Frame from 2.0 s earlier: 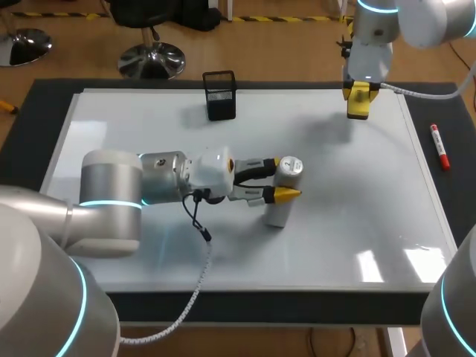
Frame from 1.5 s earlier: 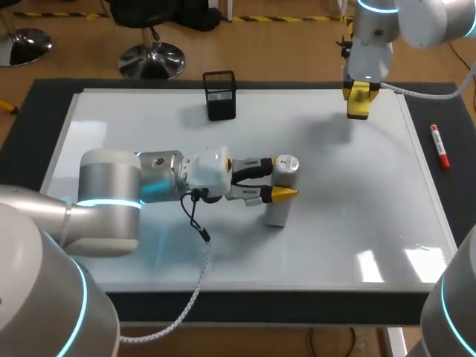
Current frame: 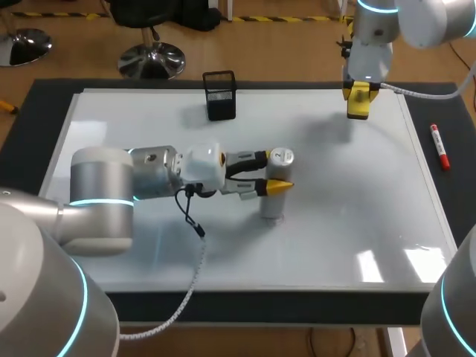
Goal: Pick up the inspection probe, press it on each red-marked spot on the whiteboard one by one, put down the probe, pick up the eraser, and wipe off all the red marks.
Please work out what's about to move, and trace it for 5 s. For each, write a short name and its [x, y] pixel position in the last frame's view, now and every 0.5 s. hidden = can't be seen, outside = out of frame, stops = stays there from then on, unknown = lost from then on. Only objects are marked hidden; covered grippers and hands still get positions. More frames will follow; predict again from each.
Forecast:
gray cylindrical inspection probe: [276, 184] [255, 155] [226, 134] [196, 122] [174, 115] [167, 116] stops
yellow whiteboard eraser: [359, 100] [359, 100] [359, 100] [359, 100] [359, 100] [359, 100] [359, 100] [347, 108] [310, 129] [286, 161] [271, 194]
robot's left gripper: [286, 169] [265, 139] [232, 116] [196, 102] [176, 94] [168, 95] stops
robot's right gripper: [359, 97] [359, 97] [359, 97] [359, 97] [359, 97] [359, 98] [359, 97] [347, 105] [307, 124] [282, 154] [267, 187]

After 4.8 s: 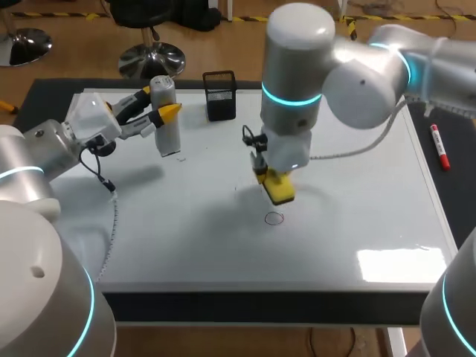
yellow whiteboard eraser: [276, 184] [263, 208] [257, 219] [262, 221] [273, 219] [284, 217] [295, 214] [299, 189] [308, 162] [318, 135] [321, 115]
robot's right gripper: [273, 177] [259, 201] [253, 213] [260, 214] [278, 215] [295, 215] [293, 206] [295, 182] [307, 156] [318, 131] [320, 110]

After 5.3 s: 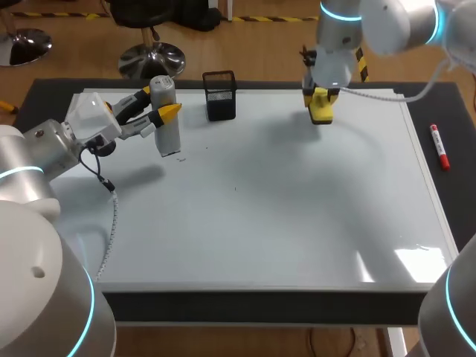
yellow whiteboard eraser: [320, 106] [313, 103] [297, 100] [290, 103] stops
robot's right gripper: [319, 103] [314, 101] [296, 97] [289, 101] [288, 102] [288, 101] [301, 80] [319, 64] [333, 60] [344, 58] [349, 61]

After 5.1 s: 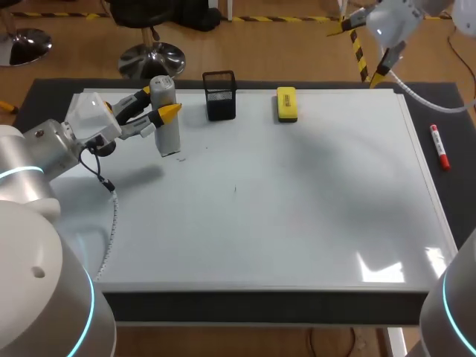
gray cylindrical inspection probe: [165, 117] [165, 117] [164, 103] [188, 68] [210, 40] [225, 43] [223, 49] [221, 56] [220, 63] [219, 70] [219, 76]
robot's left gripper: [167, 96] [167, 96] [166, 83] [186, 40] [215, 21] [230, 26] [226, 29] [226, 36] [223, 44] [222, 51] [222, 58]

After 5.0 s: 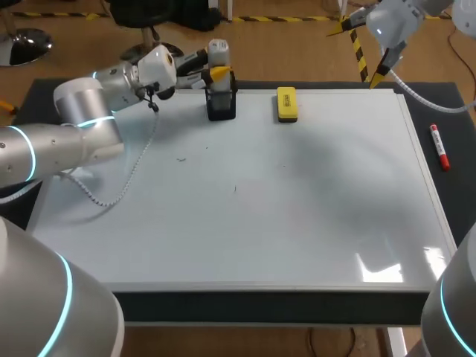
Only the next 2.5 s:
robot's left gripper: [222, 58] [223, 62] [222, 63] [223, 60] [215, 56] [197, 59]

